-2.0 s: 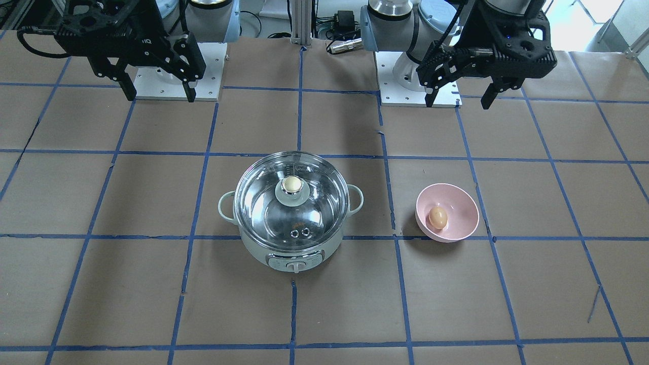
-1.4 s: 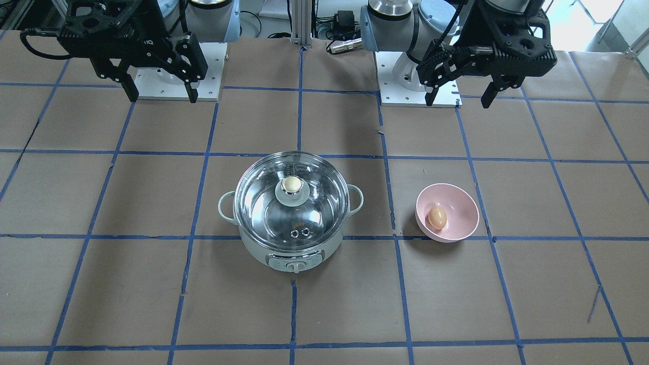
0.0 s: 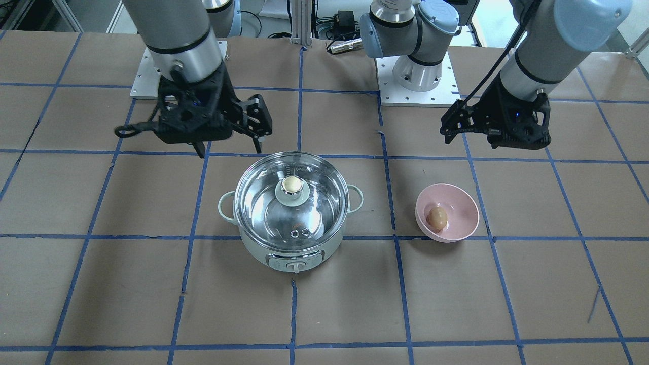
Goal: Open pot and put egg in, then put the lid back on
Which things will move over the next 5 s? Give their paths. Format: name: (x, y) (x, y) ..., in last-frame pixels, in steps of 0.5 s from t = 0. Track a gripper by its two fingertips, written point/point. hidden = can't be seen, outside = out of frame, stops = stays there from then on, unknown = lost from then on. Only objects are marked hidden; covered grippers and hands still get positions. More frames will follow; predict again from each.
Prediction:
glass pot lid: (291, 197) (291, 197) (291, 197) (291, 197) (288, 194) (282, 190) (263, 182) (217, 168) (172, 154) (148, 147) (148, 146)
robot's left gripper: (487, 152)/(446, 148) (475, 177)/(437, 174) (473, 188)/(435, 185) (473, 191)/(436, 189) (471, 204)/(436, 206) (462, 204)/(428, 207) (461, 205)/(427, 209) (461, 208)/(427, 212) (461, 212)/(428, 217) stops
robot's right gripper: (270, 158)/(218, 162) (312, 187)/(266, 189) (310, 196)/(271, 197) (308, 192)/(272, 194) (310, 191)/(278, 194) (304, 191)/(281, 193) (262, 162)/(235, 162) (169, 139)/(140, 137) (159, 134)/(131, 131) stops

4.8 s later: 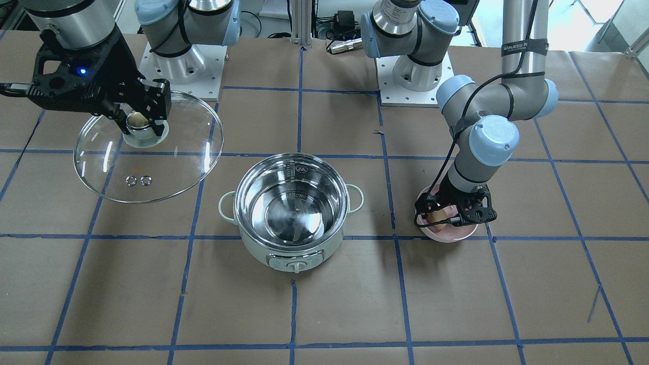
brown egg: (437, 217) (438, 218) (439, 218) (440, 218) (440, 218) (441, 218) (443, 219) (444, 219) (448, 217) (435, 215) (400, 213)
robot's left gripper: (456, 211)/(424, 216) (456, 212)/(423, 218) (461, 217)/(428, 222) (456, 217)/(424, 220) (455, 217)/(423, 220) (452, 218)/(424, 220) (449, 220)/(431, 222) (448, 221)/(432, 223) (453, 223)/(436, 225) (458, 215)/(440, 217) (452, 207)/(433, 210)

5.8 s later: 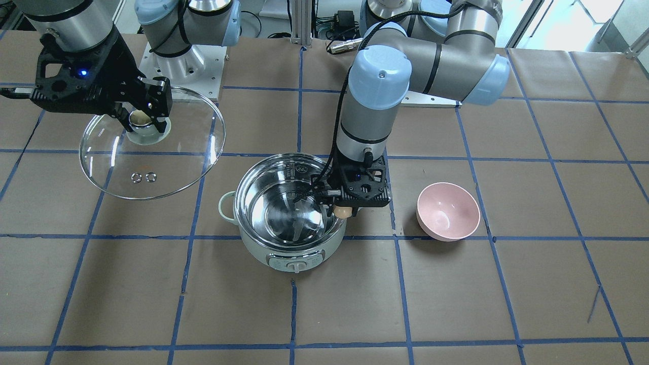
glass pot lid: (153, 143) (154, 143) (154, 142) (155, 142) (159, 146) (163, 150) (198, 165) (252, 186) (290, 201) (292, 202) (295, 204)
brown egg: (343, 210) (335, 211) (328, 212) (320, 213) (322, 217) (325, 221) stops
robot's left gripper: (352, 214)/(330, 214) (335, 224)/(314, 223) (329, 220)/(309, 217) (327, 216)/(307, 213) (339, 217)/(306, 213) (357, 212)/(314, 208) (406, 183)/(360, 181) (441, 130)/(392, 129) (482, 125)/(431, 125) (500, 126)/(449, 128) (492, 120)/(442, 120)
robot's right gripper: (161, 130)/(133, 129) (162, 129)/(134, 128) (163, 129)/(135, 128) (164, 129)/(137, 129) (164, 130)/(136, 130) (175, 140)/(147, 140) (246, 172)/(220, 172) (292, 184)/(269, 183) (300, 189)/(277, 187) (304, 192)/(281, 190) (306, 198)/(283, 196)

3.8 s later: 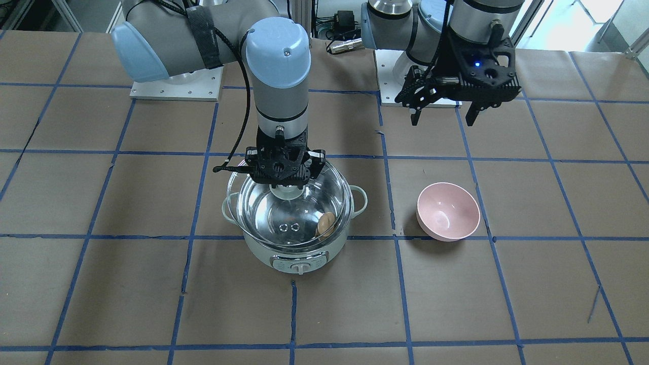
robot's left gripper: (467, 123)/(417, 123) (499, 127)/(448, 129) (494, 121)/(444, 122) (490, 119)/(441, 119) (491, 117)/(441, 118) stops
robot's right gripper: (299, 187)/(275, 186) (304, 191)/(280, 189) (305, 196)/(282, 194) (306, 199)/(284, 197) (306, 199)/(283, 197) (305, 198)/(282, 196) (309, 195)/(286, 193) (310, 194)/(287, 192) (308, 195)/(285, 194) (308, 194)/(284, 193) (312, 186)/(268, 185)

